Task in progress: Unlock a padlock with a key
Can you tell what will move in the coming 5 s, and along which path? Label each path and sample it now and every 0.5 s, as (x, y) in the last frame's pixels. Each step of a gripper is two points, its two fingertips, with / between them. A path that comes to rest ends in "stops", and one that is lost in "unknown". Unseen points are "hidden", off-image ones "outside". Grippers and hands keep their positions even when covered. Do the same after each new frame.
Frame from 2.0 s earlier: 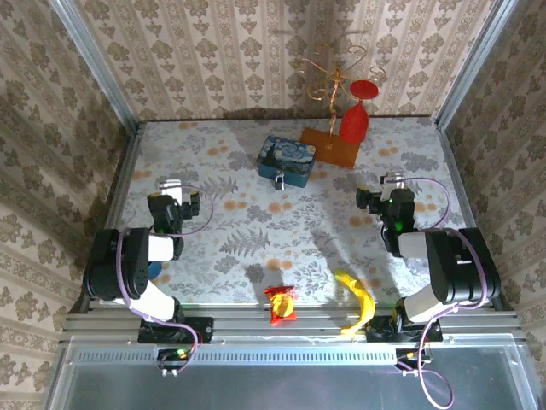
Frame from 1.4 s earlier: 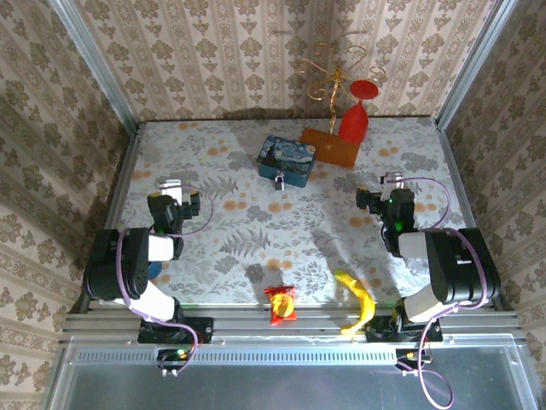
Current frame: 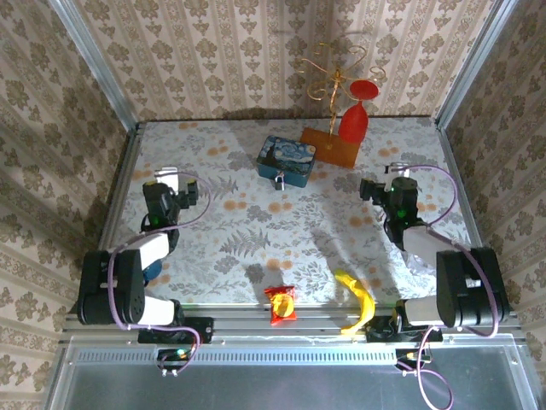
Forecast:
blue painted tin box: (287, 161) (287, 161) (287, 161) (287, 161) (287, 161) (280, 172) (274, 183) (269, 194) (267, 198) stops
small metal padlock: (279, 181) (279, 181) (279, 181) (279, 181) (279, 181) (277, 192) (274, 203) (269, 215) stops
robot's left gripper: (157, 180)/(188, 178) (186, 151)/(214, 144) (222, 146)/(242, 140) (253, 150)/(268, 147) (261, 151)/(268, 150) (256, 160)/(259, 160) (246, 194)/(249, 193) (237, 203)/(246, 201) (232, 201)/(254, 196) (227, 203)/(255, 198) (227, 198)/(256, 194)
robot's right gripper: (368, 179)/(398, 180) (349, 173)/(380, 179) (301, 165)/(328, 172) (303, 157)/(323, 163) (297, 157)/(312, 161) (294, 158)/(306, 161) (282, 177)/(293, 179) (271, 186)/(287, 187) (304, 182)/(324, 185) (369, 214)/(386, 223) (379, 220)/(394, 228)

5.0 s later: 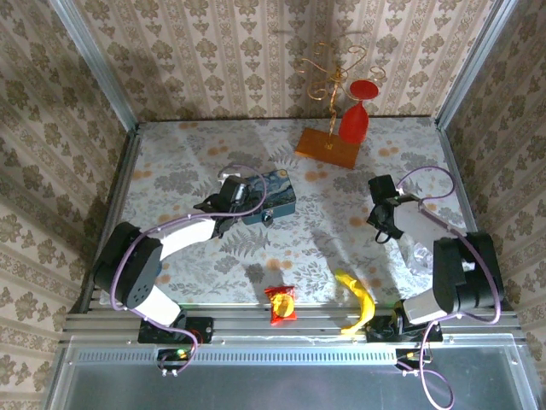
robot's left gripper: (227, 199)/(256, 194) (226, 197)/(255, 192) (222, 193)/(251, 187) (217, 195)/(246, 189) stops
robot's right gripper: (379, 220)/(394, 228) (373, 214)/(383, 219) (374, 214)/(382, 219) (375, 215)/(380, 218) (376, 218)/(379, 220) (376, 219)/(379, 221) (377, 221)/(378, 221) (378, 216)/(380, 217) (368, 212)/(376, 215) stops

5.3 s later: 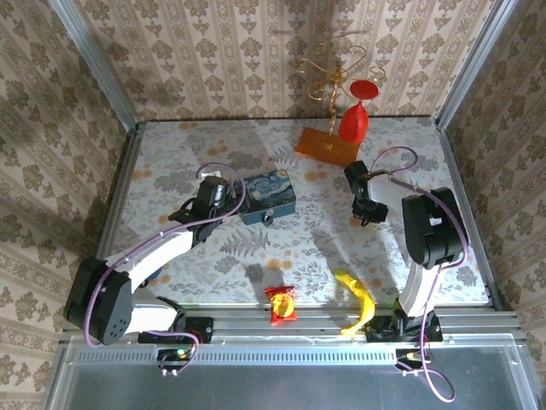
small silver key: hidden hidden hidden hidden hidden (314, 181) (312, 180) (309, 180) (304, 182) (296, 190) (290, 197)
robot's left gripper: (213, 197)/(242, 189) (213, 197)/(242, 189) (214, 196)/(243, 188) (244, 183)/(269, 186) (289, 179)/(307, 195) (305, 175)/(317, 193) (310, 176)/(316, 185) (312, 181)/(312, 181) (306, 184)/(306, 184) (291, 195)/(291, 196) (278, 209)/(278, 210)
robot's right gripper: (371, 217)/(374, 218) (373, 215)/(373, 215) (363, 207)/(363, 207) (340, 193)/(340, 193) (322, 184)/(322, 184) (316, 182)/(316, 182) (314, 182)/(314, 182) (312, 180)/(312, 180) (307, 174)/(313, 178) (311, 178)/(320, 176) (289, 196)/(294, 192)

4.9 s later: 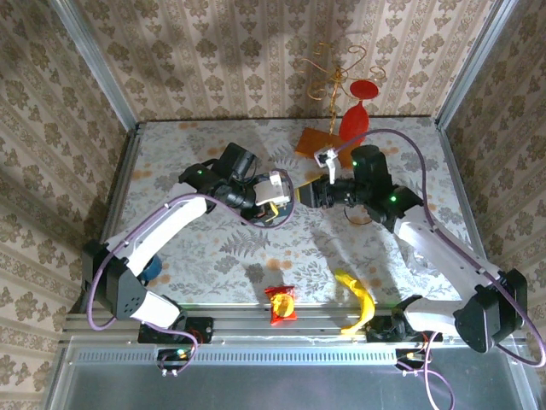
small silver key: (290, 197) (289, 197) (289, 197) (288, 195) (288, 193) (288, 189) (288, 183) (288, 177) (288, 178) (288, 184) (286, 207)
robot's left gripper: (278, 210)/(278, 210) (277, 210)/(277, 211) (278, 210)/(278, 210) (275, 209)/(275, 209) (263, 181)/(272, 202) (255, 172)/(273, 181) (275, 167)/(280, 172) (283, 170)/(284, 173) (284, 171)/(284, 171) (284, 177)/(284, 177) (282, 201)/(282, 201)
robot's right gripper: (294, 192)/(300, 188) (283, 200)/(287, 196) (281, 203)/(284, 199) (282, 201)/(282, 201) (286, 203)/(286, 203) (294, 186)/(294, 186) (294, 177)/(294, 177) (293, 175)/(293, 175) (293, 174)/(293, 174) (296, 185)/(304, 180) (291, 200)/(296, 191)

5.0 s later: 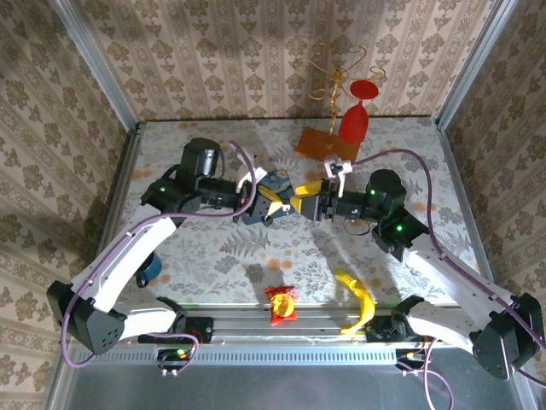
small silver key: (286, 207) (283, 204) (280, 202) (279, 199) (280, 194) (282, 193) (293, 221) (317, 228) (334, 224) stops
robot's left gripper: (282, 201)/(282, 201) (281, 201)/(281, 201) (280, 198)/(281, 198) (271, 179)/(276, 197) (257, 163)/(267, 175) (247, 172)/(264, 176) (235, 220)/(262, 216) (249, 224)/(274, 221) (256, 218)/(280, 215) (258, 209)/(278, 207) (262, 205)/(278, 203)
robot's right gripper: (292, 199)/(296, 191) (282, 206)/(285, 197) (282, 208)/(283, 204) (282, 206)/(282, 206) (285, 199)/(285, 199) (286, 198)/(286, 198) (295, 227)/(295, 227) (317, 234)/(317, 234) (334, 230)/(334, 230) stops

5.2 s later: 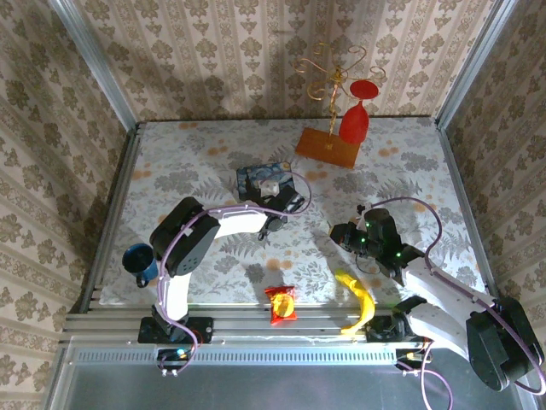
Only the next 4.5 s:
small silver key: (328, 224) (328, 224) (328, 224) (328, 223) (329, 221) (329, 220) (329, 220) (323, 231) (311, 234) (298, 229)
robot's left gripper: (262, 207)/(277, 205) (264, 205)/(278, 204) (265, 203)/(278, 202) (253, 206)/(281, 203) (259, 203)/(283, 201) (266, 200)/(281, 199) (270, 199)/(278, 198) (271, 206)/(279, 204) (277, 210)/(284, 206) (280, 207)/(287, 203)
robot's right gripper: (330, 231)/(330, 231) (330, 231)/(330, 231) (329, 231)/(329, 231) (329, 230)/(329, 230) (329, 228)/(329, 228) (330, 227)/(330, 227) (330, 227)/(330, 227) (324, 237)/(324, 237) (312, 241)/(312, 241) (296, 233)/(296, 233)

